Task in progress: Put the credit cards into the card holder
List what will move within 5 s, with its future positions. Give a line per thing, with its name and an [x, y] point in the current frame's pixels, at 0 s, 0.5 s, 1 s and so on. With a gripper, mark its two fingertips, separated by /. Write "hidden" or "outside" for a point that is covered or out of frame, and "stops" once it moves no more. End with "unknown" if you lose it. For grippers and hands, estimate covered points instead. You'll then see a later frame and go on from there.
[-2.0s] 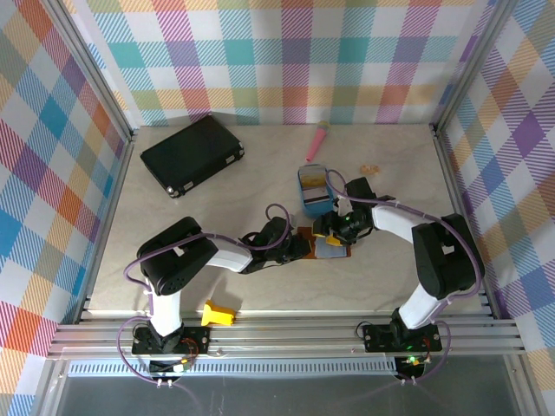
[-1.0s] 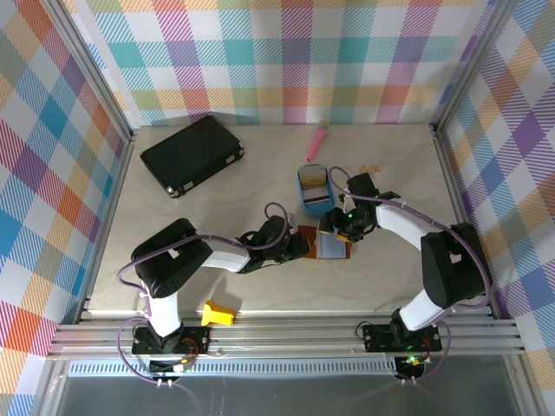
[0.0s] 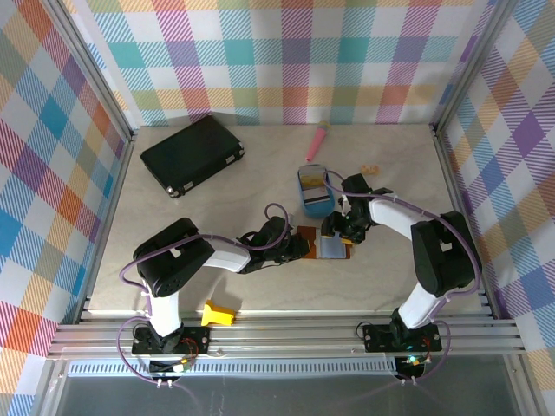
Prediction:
robot's left gripper: [308, 247]/[309, 247] [308, 247]/[309, 247] [308, 248]/[308, 248] [306, 246]/[306, 246] [298, 244]/[298, 244] [289, 242]/[293, 241] [308, 228]/[313, 228] [305, 236]/[310, 236] [305, 243]/[309, 243] [305, 241]/[309, 241] [297, 228]/[301, 228]
robot's right gripper: [326, 237]/[343, 240] [322, 238]/[339, 241] [315, 237]/[331, 241] [307, 232]/[321, 237] [308, 230]/[322, 234] [321, 216]/[334, 220] [332, 207]/[346, 210] [334, 201]/[348, 202] [331, 196]/[344, 187] [329, 187]/[337, 172] [328, 185]/[331, 164]

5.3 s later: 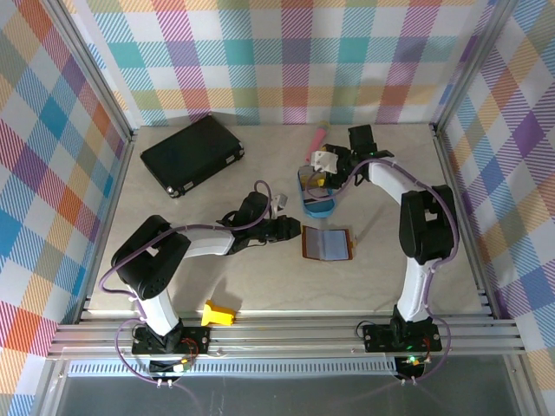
yellow credit card: [313, 180] [313, 182] [313, 182] [312, 178] hidden hidden hidden [355, 179] [348, 198] [341, 217] [336, 232]
robot's left gripper: [297, 229]/[302, 229] [298, 230]/[302, 230] [299, 230]/[303, 229] [300, 228]/[304, 227] [301, 226]/[305, 226] [302, 225]/[306, 224] [302, 225]/[306, 225] [322, 220]/[326, 220] [311, 237]/[312, 237] [306, 242]/[307, 242] [306, 242]/[307, 242]
robot's right gripper: [321, 181]/[321, 158] [313, 183]/[311, 161] [315, 184]/[312, 163] [316, 175]/[313, 156] [316, 173]/[314, 158] [316, 165]/[315, 159] [321, 152]/[321, 152] [356, 179]/[356, 179] [343, 222]/[343, 222] [335, 232]/[335, 232] [334, 232]/[334, 232]

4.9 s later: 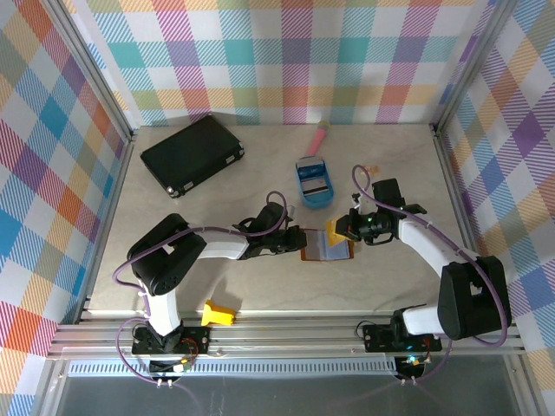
yellow credit card: [336, 232] [334, 241] [332, 240] [330, 241] stops
robot's right gripper: [335, 232]/[335, 232] [332, 242]/[332, 242] [331, 241]/[331, 241] [328, 241]/[328, 241] [328, 243]/[328, 243] [330, 239]/[330, 239] [331, 245]/[331, 245] [329, 245]/[329, 245] [327, 243]/[327, 243] stops

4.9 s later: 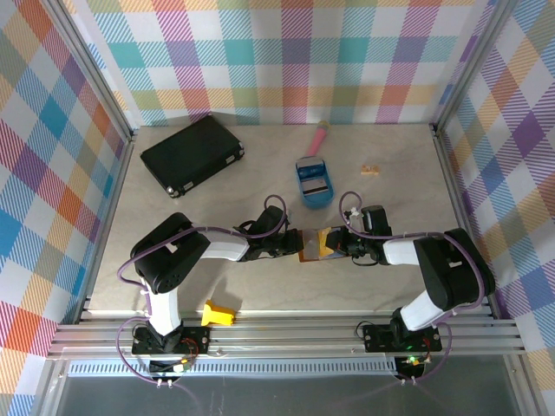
robot's right gripper: [324, 243]/[324, 243] [322, 242]/[325, 243] [326, 240]/[331, 241] [329, 243]/[333, 244] [331, 241]/[334, 242] [333, 242]/[335, 243] [332, 241]/[332, 241] stops

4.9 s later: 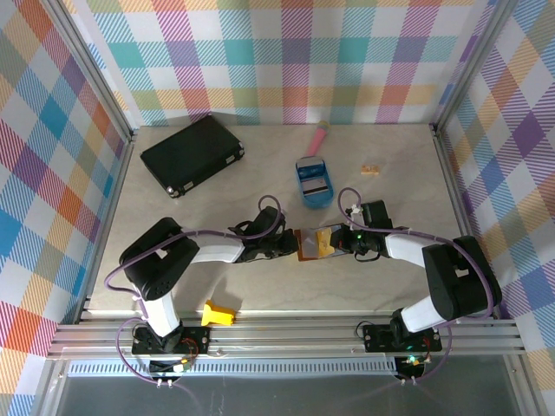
robot's left gripper: [296, 246]/[297, 246] [291, 238]/[291, 238] [294, 236]/[295, 236] [296, 236]/[296, 236] [301, 238]/[301, 238] [303, 233]/[304, 233] [300, 237]/[300, 237] [305, 232]/[305, 232] stops

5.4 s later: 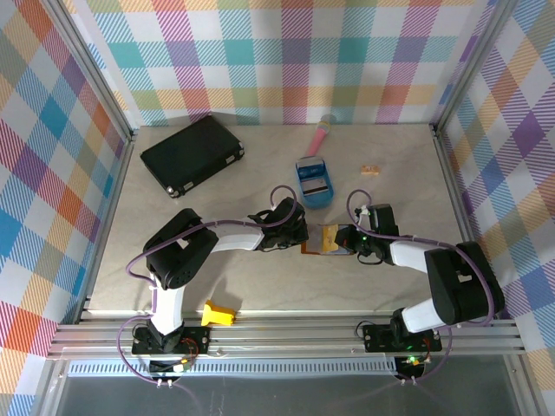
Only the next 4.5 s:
robot's right gripper: [336, 239]/[336, 239] [334, 240]/[334, 240] [334, 240]/[334, 240] [332, 241]/[338, 243] [335, 239]/[340, 241] [338, 241]/[341, 242] [339, 241]/[339, 241] [337, 242]/[337, 242] [335, 242]/[337, 242] [338, 228]/[347, 230]

